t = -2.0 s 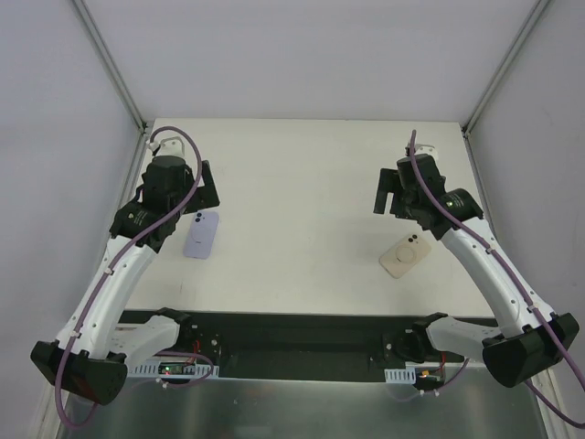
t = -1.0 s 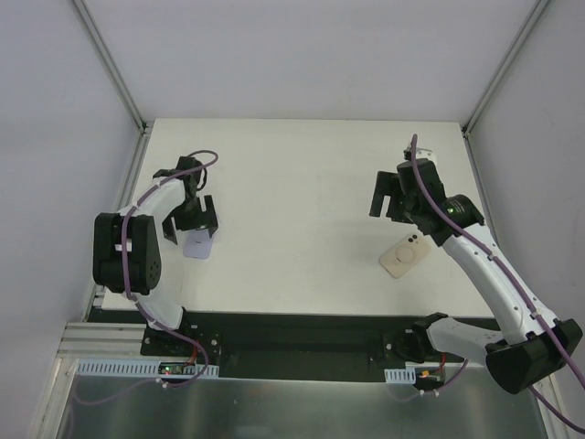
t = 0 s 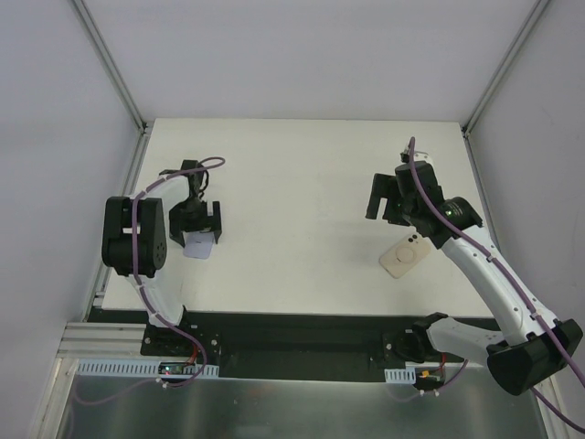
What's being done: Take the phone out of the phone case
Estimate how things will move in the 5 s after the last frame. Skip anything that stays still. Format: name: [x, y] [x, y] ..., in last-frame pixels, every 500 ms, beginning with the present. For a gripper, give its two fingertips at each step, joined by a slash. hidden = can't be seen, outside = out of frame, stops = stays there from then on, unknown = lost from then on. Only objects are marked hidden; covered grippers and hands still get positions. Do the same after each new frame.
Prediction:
phone in lavender case: [201, 234] [202, 232] [202, 232] [201, 232] [200, 232] [201, 232] [227, 235] [282, 242] [297, 249] [302, 251] [304, 250]
robot's left gripper: [187, 245]/[218, 242] [212, 233]/[216, 233] [246, 227]/[258, 228] [191, 234]/[223, 230] [184, 241]/[216, 237] [192, 242]/[215, 237] [222, 240]/[245, 240] [272, 249]/[294, 252] [287, 257]/[308, 257] [292, 257]/[313, 257] [294, 247]/[320, 250]
robot's right gripper: [370, 208]/[403, 213] [371, 212]/[404, 217] [346, 219]/[373, 229] [347, 220]/[374, 229] [348, 219]/[375, 228] [352, 219]/[380, 228] [360, 216]/[388, 226] [347, 234]/[372, 248] [322, 231]/[341, 249] [304, 234]/[311, 241] [306, 241]/[308, 243]

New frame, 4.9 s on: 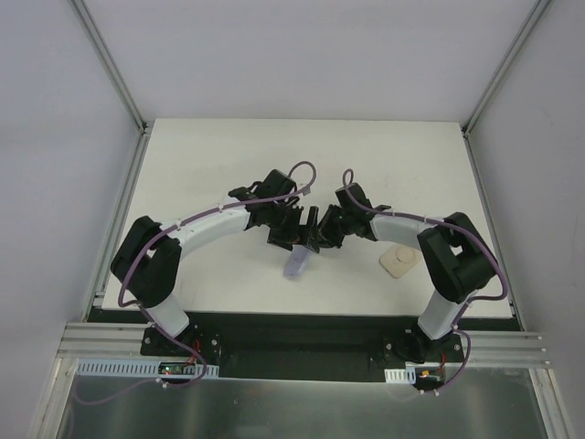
phone in lavender case: [303, 251] [307, 246] [311, 248] [311, 247] [311, 247] hidden [292, 236] [290, 217] [302, 200] [304, 194] [302, 193]
robot's left gripper: [295, 249]/[320, 251] [294, 251]/[319, 265] [299, 244]/[315, 256] [300, 245]/[313, 256] [302, 247]/[310, 255] [302, 248]/[305, 251] [290, 240]/[292, 242] [285, 218]/[287, 218] [296, 201]/[297, 200] stops
robot's right gripper: [306, 241]/[307, 243] [312, 238]/[314, 240] [316, 241]/[318, 243] [316, 240]/[317, 242] [316, 239]/[318, 241] [311, 230]/[326, 244] [322, 206]/[343, 224] [330, 200]/[343, 208] [321, 192]/[326, 201] [317, 179]/[318, 183] [313, 176]/[313, 177]

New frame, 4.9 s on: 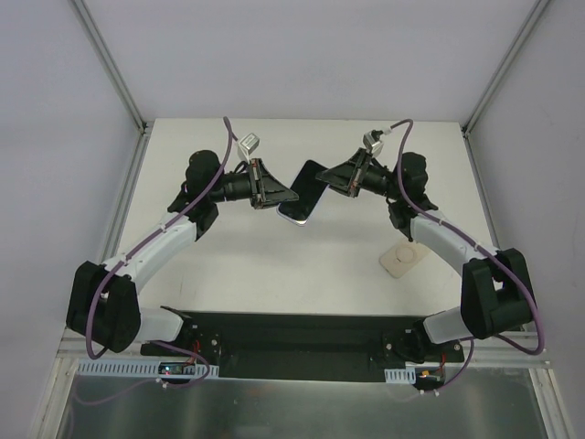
phone in lavender case: [303, 192] [297, 199] [291, 204] [289, 205] [286, 202] [285, 201] [284, 200] [282, 199] [280, 199] [278, 199] [273, 198]
robot's left gripper: [298, 199]/[298, 197] [305, 207]/[305, 200] [307, 209]/[306, 205] [306, 210]/[306, 209] [298, 201]/[298, 199] [296, 200]/[297, 199] [296, 199]/[297, 198] [295, 199]/[296, 198] [293, 199]/[294, 198] [291, 200]/[292, 199] [284, 196]/[286, 195]
robot's right gripper: [316, 177]/[316, 178] [303, 187]/[304, 188] [300, 184]/[300, 185] [304, 173]/[312, 182] [327, 210]/[347, 215] [307, 226]/[330, 230] [304, 219]/[327, 223] [298, 221]/[321, 224] [301, 219]/[325, 222] [299, 220]/[324, 223] [294, 217]/[318, 219]

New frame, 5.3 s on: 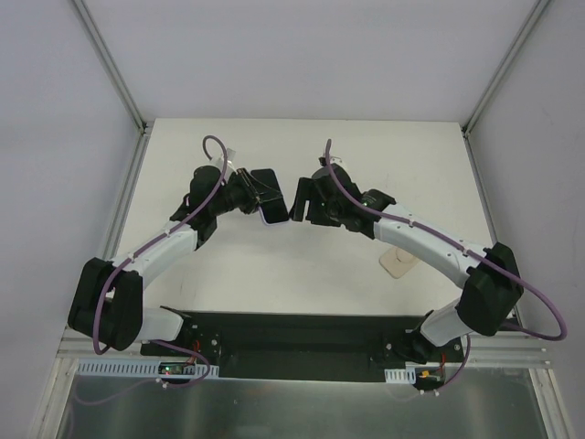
phone in lavender case: [270, 197] [263, 193] [269, 161] [265, 154] [268, 161] [269, 164] [270, 165] [270, 165] [269, 164] [263, 157] [271, 163]
robot's left gripper: [282, 195]/[283, 193] [275, 189]/[276, 187] [280, 168]/[280, 166] [278, 145]/[277, 144] [284, 158]/[283, 157] [285, 161]/[284, 160] [285, 161]/[284, 160] [285, 161]/[285, 160] [285, 161]/[284, 160] [280, 155]/[280, 154] [285, 159]/[285, 157]
robot's right gripper: [292, 215]/[316, 218] [287, 210]/[309, 215] [289, 221]/[312, 226] [311, 241]/[336, 244] [318, 193]/[339, 197] [300, 190]/[317, 192] [297, 194]/[313, 194] [296, 195]/[312, 195] [294, 194]/[310, 194] [289, 185]/[307, 187] [279, 187]/[298, 192]

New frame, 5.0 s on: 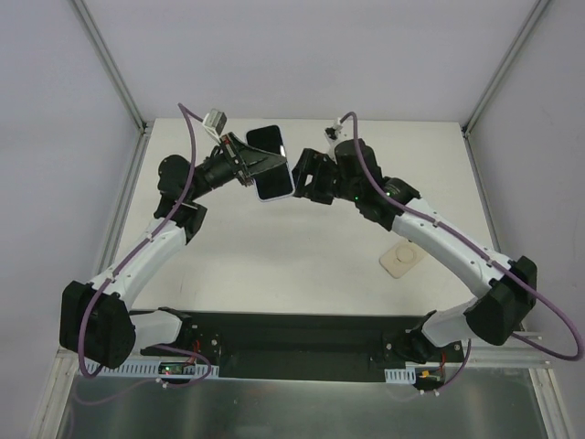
phone in lavender case: [271, 163] [277, 171] [280, 173] [281, 174] [281, 172] [280, 172] stops
robot's left gripper: [285, 158]/[284, 157] [293, 168]/[293, 167] [295, 171]/[295, 169] [296, 172]/[296, 171] [296, 169]/[296, 167] [292, 169]/[292, 166] [293, 165]/[290, 160] stops
robot's right gripper: [279, 187]/[299, 192] [305, 195]/[325, 200] [304, 194]/[324, 196] [292, 195]/[301, 197] [287, 188]/[288, 189] [286, 191]/[287, 191] [287, 190]/[288, 191] [287, 191]/[288, 192] [301, 199]/[313, 203] [301, 203]/[317, 203] [301, 202]/[319, 203]

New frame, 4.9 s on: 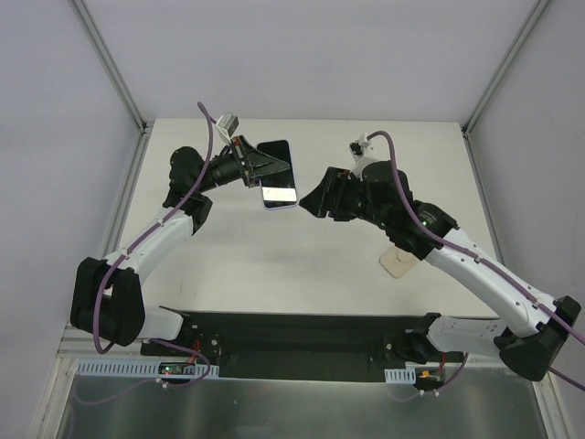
robot's right gripper: [301, 201]/[319, 202] [303, 200]/[320, 200] [297, 200]/[314, 200] [298, 196]/[318, 197] [297, 190]/[318, 192] [298, 188]/[322, 189] [296, 190]/[320, 190] [295, 192]/[319, 192] [304, 230]/[324, 230] [310, 211]/[323, 212] [299, 195]/[310, 195]

